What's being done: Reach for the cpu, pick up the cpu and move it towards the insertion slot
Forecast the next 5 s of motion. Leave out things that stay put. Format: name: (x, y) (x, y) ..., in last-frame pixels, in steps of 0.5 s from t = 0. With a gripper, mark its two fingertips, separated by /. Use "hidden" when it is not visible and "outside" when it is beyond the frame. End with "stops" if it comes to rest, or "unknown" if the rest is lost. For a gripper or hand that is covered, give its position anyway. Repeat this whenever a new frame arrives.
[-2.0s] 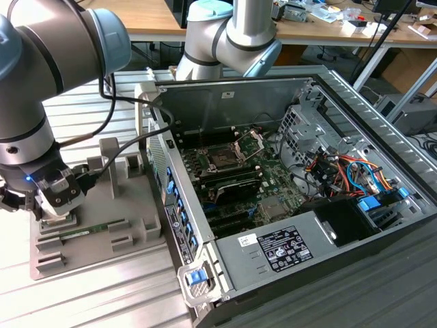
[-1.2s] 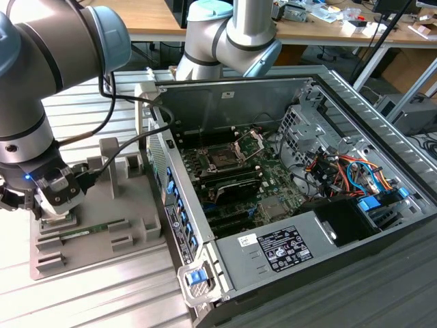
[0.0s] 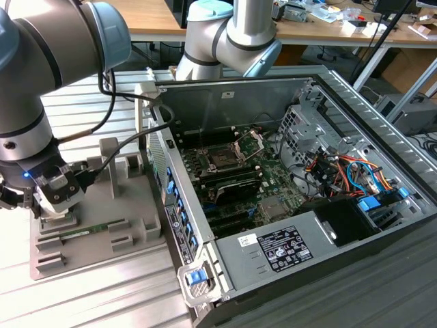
silver square CPU: (54, 210) (53, 209) (53, 208) (52, 207) (52, 206) (51, 205) (51, 204) (50, 203) stops
gripper: (68, 204)/(39, 210) (68, 203)/(39, 209) (67, 202)/(38, 209) (67, 201)/(38, 207) (66, 200)/(37, 206) (66, 199)/(36, 205) (66, 198)/(36, 204) (65, 197)/(35, 203) stops

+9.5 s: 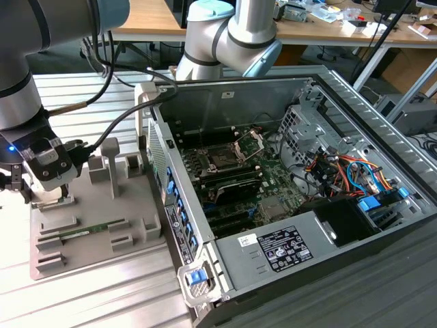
silver square CPU: (46, 194) (45, 193) (45, 192) (44, 191) (44, 190) (43, 189) (42, 188) (41, 186) (41, 185) stops
gripper: (62, 189)/(31, 195) (62, 188)/(30, 194) (61, 187)/(30, 194) (61, 186)/(29, 193) (61, 185)/(28, 191) (60, 184)/(28, 190) (60, 183)/(27, 189) (59, 181)/(26, 187) (58, 179)/(25, 186) stops

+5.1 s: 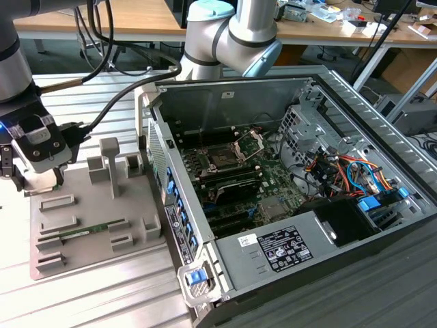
silver square CPU: (40, 182) (39, 180) (38, 179) (38, 178) (37, 177) (36, 175) (36, 174) (35, 172) (34, 170) stops
gripper: (57, 176)/(24, 183) (57, 175)/(23, 182) (56, 174)/(22, 181) (56, 173)/(22, 179) (55, 172)/(21, 178) (55, 170)/(20, 177) (54, 169)/(19, 175) (54, 167)/(19, 174) (53, 166)/(18, 172) stops

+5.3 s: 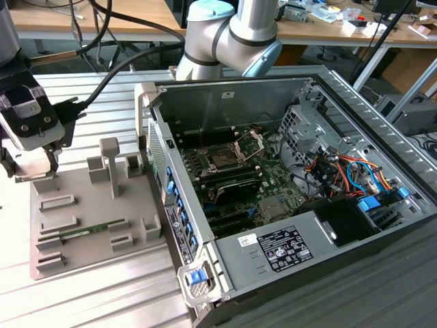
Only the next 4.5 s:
silver square CPU: (33, 167) (32, 166) (31, 165) (31, 164) (30, 163) (29, 162) (29, 161) stops
gripper: (52, 163)/(16, 169) (52, 162)/(15, 168) (51, 160)/(14, 166) (51, 159)/(14, 165) (50, 158)/(13, 164) (50, 157)/(13, 163) (49, 156)/(12, 162) stops

